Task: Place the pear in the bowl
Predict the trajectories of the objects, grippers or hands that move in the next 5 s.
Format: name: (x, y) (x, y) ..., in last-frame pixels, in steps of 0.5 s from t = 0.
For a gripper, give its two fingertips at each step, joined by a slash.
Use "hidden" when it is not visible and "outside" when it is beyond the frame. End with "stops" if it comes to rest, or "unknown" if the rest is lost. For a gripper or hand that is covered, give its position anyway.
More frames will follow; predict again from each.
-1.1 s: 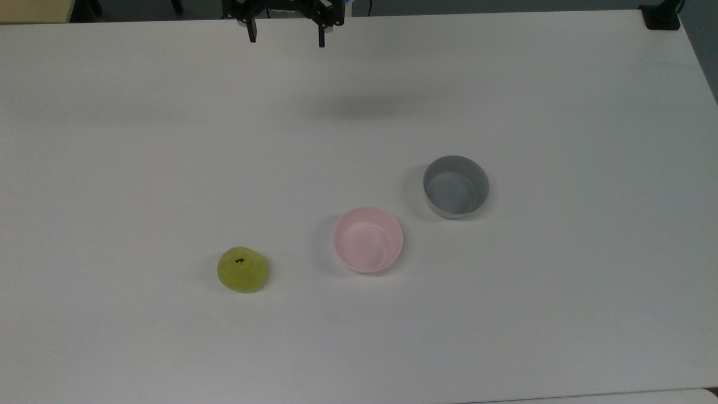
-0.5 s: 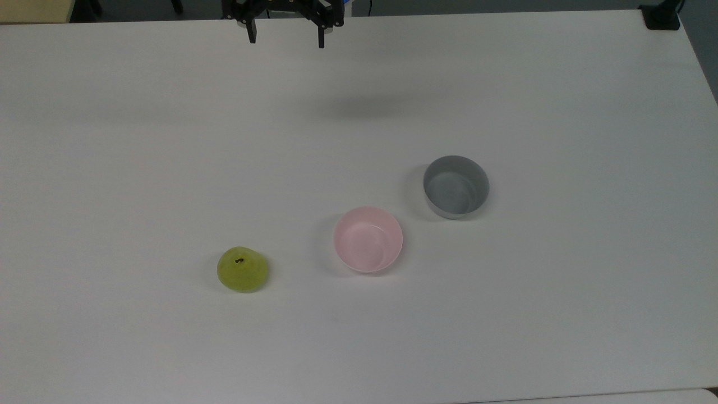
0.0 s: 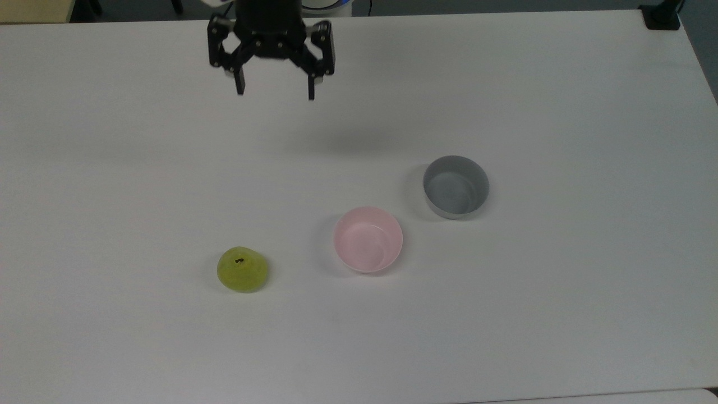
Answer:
green pear: (243, 269) (243, 269) (243, 269) (243, 269) (242, 270) (234, 263) (220, 242) (298, 212) (361, 210) (369, 223) (371, 237)
gripper: (245, 86)/(310, 91) (210, 165)/(273, 172) (210, 236)/(268, 242) (215, 263)/(270, 267) (215, 268)/(257, 270) (212, 270)/(252, 272) (194, 242)/(238, 247) (278, 205)/(322, 210) (346, 203)/(388, 206) (352, 224)/(390, 226) (354, 235)/(391, 236)

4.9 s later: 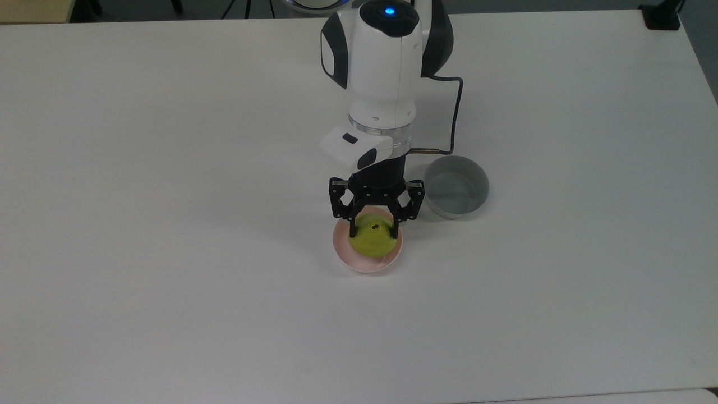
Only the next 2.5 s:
gripper: (354, 234)/(392, 235) (347, 234)/(395, 235) (337, 230)/(392, 233) (304, 181)/(362, 190) (283, 96)/(344, 104) (261, 34)/(323, 39)

